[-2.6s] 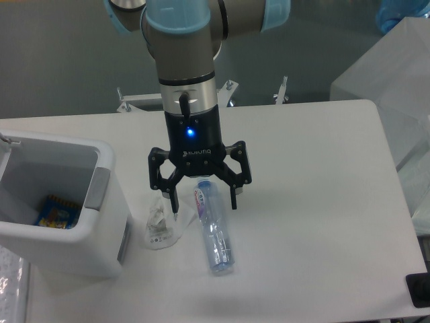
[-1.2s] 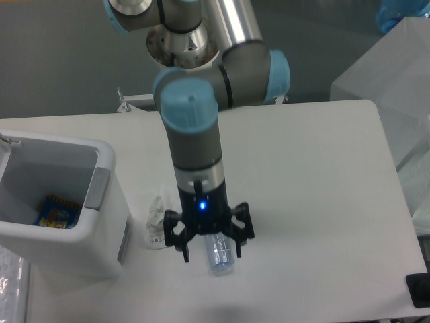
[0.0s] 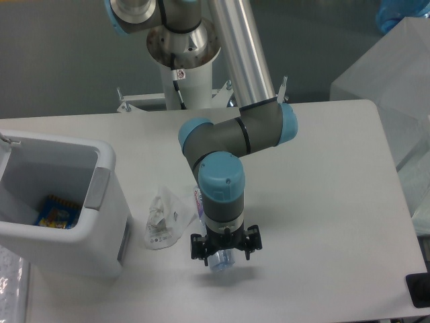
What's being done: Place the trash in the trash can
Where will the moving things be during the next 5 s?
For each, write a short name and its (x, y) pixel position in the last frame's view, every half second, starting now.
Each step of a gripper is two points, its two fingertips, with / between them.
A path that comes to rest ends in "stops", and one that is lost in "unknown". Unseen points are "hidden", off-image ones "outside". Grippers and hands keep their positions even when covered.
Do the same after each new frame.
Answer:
clear plastic bottle: (214, 227) (214, 227) (214, 227) (214, 227) (214, 227) (214, 227) (216, 227) (226, 234) (241, 245) (212, 231) (132, 187)
gripper: (246, 257)/(208, 263) (244, 258)/(207, 264) (242, 259)/(206, 265) (239, 260)/(206, 266) (235, 261)/(209, 266) (233, 261)/(210, 265) (234, 262)/(211, 266) (250, 270)/(224, 275) (277, 288)/(242, 293) (242, 268)/(198, 266) (143, 221)/(92, 214)

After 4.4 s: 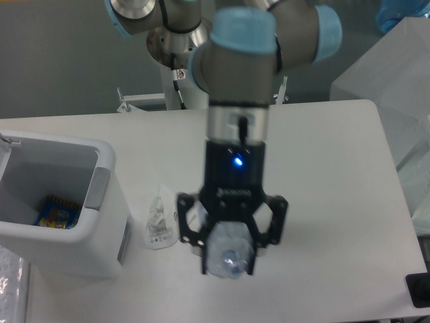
clear plastic bottle: (221, 236) (138, 188) (81, 182) (24, 176) (24, 205) (31, 201) (66, 205) (76, 199) stops
gripper: (252, 273)/(209, 272) (152, 225)/(102, 219) (30, 210)/outside (2, 226)/outside (16, 233)/outside (28, 228)/outside (43, 214)/outside (92, 209)/(32, 194) (236, 209)/(184, 212) (242, 207)/(198, 205) (223, 202)/(186, 197)

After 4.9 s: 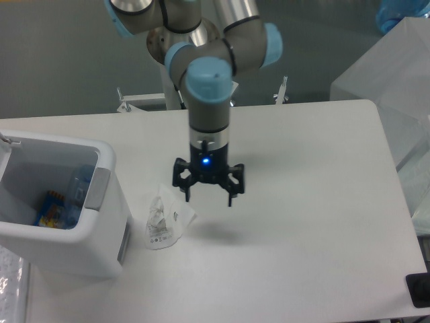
white plastic wrapper: (167, 221) (167, 221) (166, 223) (165, 229) (188, 251) (210, 273) (171, 255) (78, 215) (42, 199) (31, 201) (44, 219)
gripper: (232, 204)/(193, 200) (189, 207)/(155, 198) (183, 206)/(151, 197) (170, 207)/(166, 206) (182, 213)/(182, 213) (215, 244)/(215, 244) (190, 221)/(190, 221) (107, 191)/(106, 191) (58, 177)/(58, 177) (35, 174)/(32, 172) (49, 179)/(25, 160)

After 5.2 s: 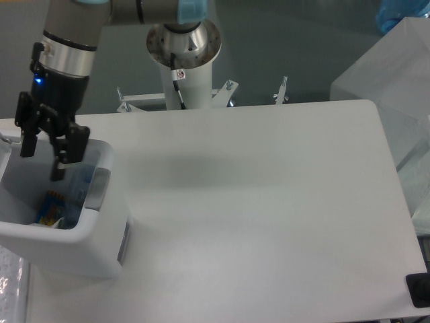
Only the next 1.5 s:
gripper: (53, 177)/(22, 153) (178, 186)/(121, 176) (260, 201)/(201, 198) unknown

